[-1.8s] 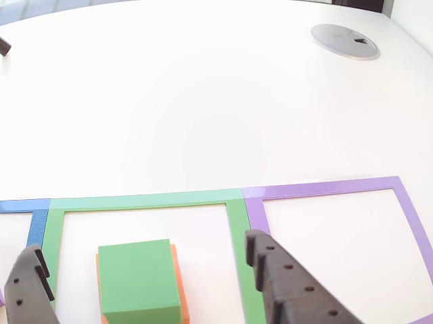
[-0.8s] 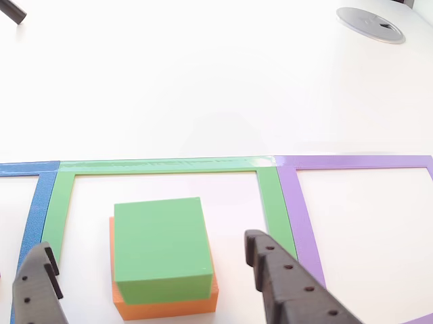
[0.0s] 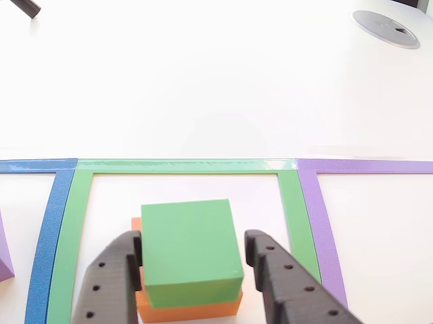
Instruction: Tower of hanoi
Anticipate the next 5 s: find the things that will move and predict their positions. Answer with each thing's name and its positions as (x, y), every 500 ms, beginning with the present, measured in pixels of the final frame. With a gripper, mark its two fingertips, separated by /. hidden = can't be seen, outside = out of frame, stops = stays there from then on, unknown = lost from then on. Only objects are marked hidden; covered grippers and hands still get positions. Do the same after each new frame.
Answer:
green cube: (192, 256) (199, 254) (199, 254) (199, 254) (199, 254) (199, 254) (199, 254) (199, 254) (196, 264) (199, 297) (243, 280)
orange block: (186, 268) (187, 268) (163, 206) (128, 176) (84, 168) hidden hidden hidden hidden (3, 323) (66, 279)
black robot gripper: (138, 232)/(251, 231) (145, 231)/(251, 231) (145, 231)/(251, 231) (145, 231)/(251, 231) (145, 231)/(251, 231) (145, 231)/(251, 231) (145, 231)/(251, 231) (145, 231)/(251, 231) (127, 232)/(251, 231) (119, 233)/(251, 231) (141, 233)/(251, 231)

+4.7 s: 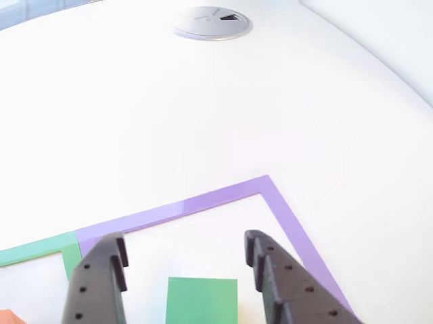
green cube: (202, 316) (271, 256) (341, 197) (382, 161) hidden hidden hidden hidden hidden hidden hidden
blue cube: hidden hidden hidden (143, 113) (156, 176) (155, 231) (147, 256) (164, 254) (197, 250) (202, 237) (210, 238)
orange block: (3, 323) (108, 249) (212, 174) (288, 160) (323, 237) (354, 299) (385, 323) (423, 323) (430, 323) stops
black robot gripper: (120, 233)/(251, 231) (155, 233)/(251, 231) (189, 233)/(251, 231) (176, 235)/(251, 231) (94, 240)/(251, 231) (43, 243)/(251, 231) (39, 244)/(251, 231) (39, 244)/(251, 231) (39, 244)/(251, 231) (110, 232)/(251, 231) (129, 232)/(251, 231)

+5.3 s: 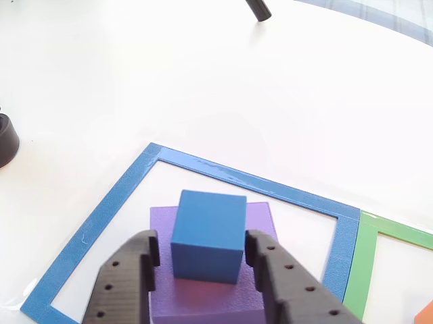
green cube: hidden hidden hidden (340, 176) (282, 135) (257, 163) (242, 212) (228, 260) (215, 278) (212, 272) (208, 273)
blue cube: (208, 238) (212, 237) (212, 237) (212, 237) (212, 237) (212, 237) (212, 237) (212, 237) (212, 237) (212, 239) (207, 252)
orange block: (432, 322) (432, 322) (386, 323) (248, 194) (166, 145) (113, 184) (63, 240) (13, 296) (0, 315) stops
black robot gripper: (154, 231)/(251, 231) (173, 231)/(252, 231) (173, 231)/(252, 231) (173, 231)/(252, 231) (173, 231)/(252, 231) (173, 231)/(252, 231) (173, 231)/(252, 231) (173, 231)/(252, 231) (173, 231)/(252, 231) (162, 231)/(252, 231) (129, 232)/(251, 231)

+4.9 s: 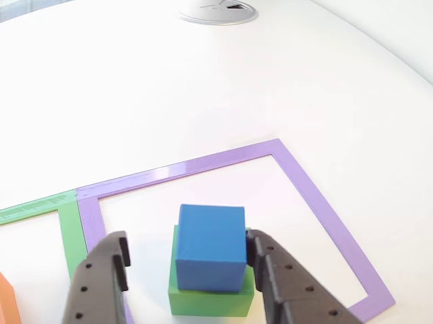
green cube: (211, 273) (193, 274) (210, 205) (260, 121) (298, 138) (327, 205) (361, 237) (374, 233) (397, 233) (419, 233) (426, 227)
blue cube: (211, 249) (191, 264) (209, 200) (263, 115) (304, 132) (338, 196) (376, 222) (391, 211) (411, 212) (432, 213) (432, 208)
orange block: (0, 314) (10, 317) (57, 242) (125, 146) (162, 149) (152, 220) (156, 253) (143, 250) (155, 249) (168, 248) (177, 240)
black robot gripper: (122, 232)/(251, 231) (153, 232)/(251, 231) (187, 232)/(251, 231) (184, 234)/(251, 231) (121, 234)/(251, 231) (41, 244)/(251, 231) (30, 246)/(251, 231) (30, 246)/(251, 231) (29, 247)/(251, 231) (27, 248)/(251, 231) (62, 239)/(251, 231)

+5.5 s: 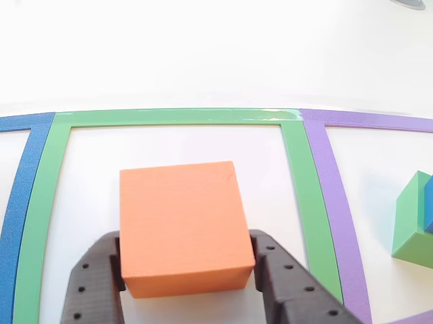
green cube: (429, 223) (407, 246) (356, 229) (342, 155) (365, 185) hidden hidden hidden hidden hidden hidden
blue cube: (432, 204) (422, 234) (371, 227) (352, 151) (374, 182) hidden hidden hidden hidden hidden hidden
orange block: (186, 232) (186, 231) (186, 231) (186, 231) (186, 231) (186, 231) (186, 231) (186, 231) (186, 231) (186, 230) (168, 230)
black robot gripper: (118, 232)/(254, 231) (118, 232)/(254, 231) (118, 232)/(254, 231) (118, 232)/(254, 231) (118, 232)/(254, 231) (118, 232)/(254, 231) (118, 232)/(254, 231) (118, 232)/(254, 231) (118, 232)/(254, 231) (118, 232)/(254, 231) (72, 237)/(251, 231)

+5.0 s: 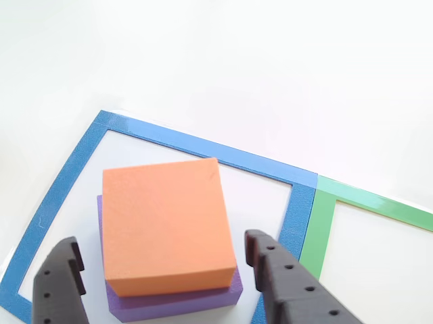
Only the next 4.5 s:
green cube: hidden hidden hidden hidden (230, 113) (203, 178) (177, 242) (163, 263) (173, 253) (189, 253)
blue cube: hidden hidden hidden hidden (230, 104) (201, 167) (172, 229) (157, 246) (168, 234) (186, 233)
orange block: (168, 230) (191, 306) (127, 249) (62, 192) (10, 146) hidden hidden hidden hidden hidden
black robot gripper: (72, 237)/(251, 231) (88, 236)/(251, 231) (131, 235)/(251, 231) (174, 234)/(251, 231) (195, 235)/(251, 231) (128, 240)/(251, 231) (60, 245)/(251, 231) (28, 247)/(251, 231) (33, 246)/(251, 231) (39, 244)/(251, 231)

